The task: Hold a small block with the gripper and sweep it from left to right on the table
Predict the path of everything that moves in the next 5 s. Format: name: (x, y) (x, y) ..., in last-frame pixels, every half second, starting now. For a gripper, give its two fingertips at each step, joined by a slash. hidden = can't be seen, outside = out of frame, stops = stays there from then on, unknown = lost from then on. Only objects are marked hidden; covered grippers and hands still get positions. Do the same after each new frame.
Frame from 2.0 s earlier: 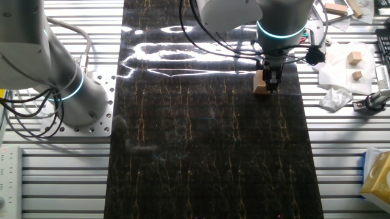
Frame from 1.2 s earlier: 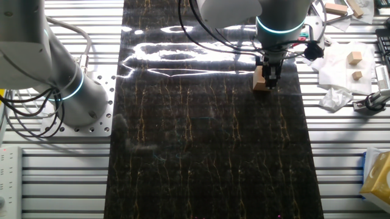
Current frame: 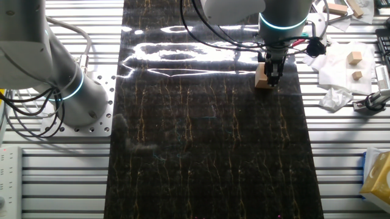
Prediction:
small wooden block: (264, 75) (264, 74) (265, 73) (265, 72) (265, 71) (265, 70) (265, 69) (265, 69) (265, 69) (267, 67) (268, 66)
gripper: (271, 67)/(271, 83) (272, 66)/(272, 81) (272, 65)/(272, 80) (272, 64)/(272, 80) (271, 63)/(271, 79) (272, 62)/(272, 77) (271, 61)/(271, 76) (271, 60)/(271, 75) (271, 61)/(272, 76) (273, 58)/(274, 73) (274, 58)/(275, 73)

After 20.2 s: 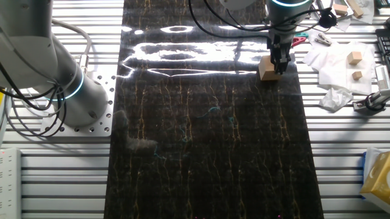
small wooden block: (269, 68) (269, 68) (269, 68) (269, 68) (269, 67) (269, 65) (269, 63) (268, 61) (268, 58) (269, 56) (269, 54)
gripper: (273, 59)/(277, 73) (273, 59)/(277, 73) (273, 59)/(276, 73) (273, 59)/(276, 73) (273, 58)/(276, 72) (273, 57)/(276, 71) (273, 55)/(276, 69) (273, 53)/(275, 67) (273, 50)/(275, 65) (273, 48)/(275, 63) (274, 46)/(275, 60)

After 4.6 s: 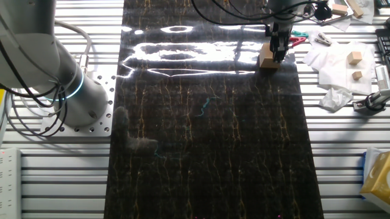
small wooden block: (269, 55) (269, 54) (269, 52) (269, 51) (269, 49) (269, 48) (270, 46) (269, 44) (269, 42) (269, 39) (269, 36)
gripper: (274, 47)/(276, 61) (274, 46)/(275, 60) (274, 44)/(275, 58) (273, 43)/(274, 57) (274, 42)/(274, 55) (274, 40)/(274, 54) (274, 38)/(275, 52) (274, 36)/(275, 50) (274, 35)/(275, 48) (274, 33)/(274, 46) (274, 30)/(274, 43)

